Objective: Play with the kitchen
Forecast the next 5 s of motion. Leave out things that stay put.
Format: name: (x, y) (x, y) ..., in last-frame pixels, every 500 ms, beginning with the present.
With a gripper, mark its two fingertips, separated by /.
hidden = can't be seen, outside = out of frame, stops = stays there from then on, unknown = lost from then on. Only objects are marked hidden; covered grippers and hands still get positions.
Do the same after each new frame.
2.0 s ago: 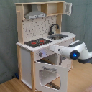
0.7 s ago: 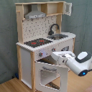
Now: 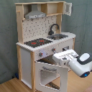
gripper: (55, 51)/(63, 49) (56, 48)/(64, 46) (57, 46)/(64, 44) (56, 45)/(63, 43) (56, 46)/(63, 45) (56, 48)/(62, 46) (55, 49)/(61, 47) (54, 50)/(59, 47) (52, 49)/(58, 47) (52, 51)/(58, 48) (52, 51)/(57, 48)

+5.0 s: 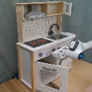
gripper: (52, 51)/(57, 48) (52, 51)/(57, 48) (52, 52)/(57, 49) (51, 51)/(57, 49) (50, 52)/(55, 50) (50, 52)/(55, 49) (53, 50)/(53, 50) stops

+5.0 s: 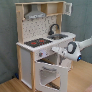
gripper: (53, 50)/(53, 50) (53, 50)/(53, 50) (53, 50)/(53, 50) (53, 50)/(53, 50) (53, 50)/(53, 50) (53, 50)/(53, 50) (53, 47)/(53, 53) (53, 49)/(53, 56) (53, 49)/(54, 56) (54, 50)/(54, 57) (55, 50)/(55, 57)

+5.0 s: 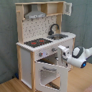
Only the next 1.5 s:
gripper: (55, 50)/(55, 57) (56, 51)/(57, 58) (57, 51)/(59, 58) (59, 53)/(61, 60)

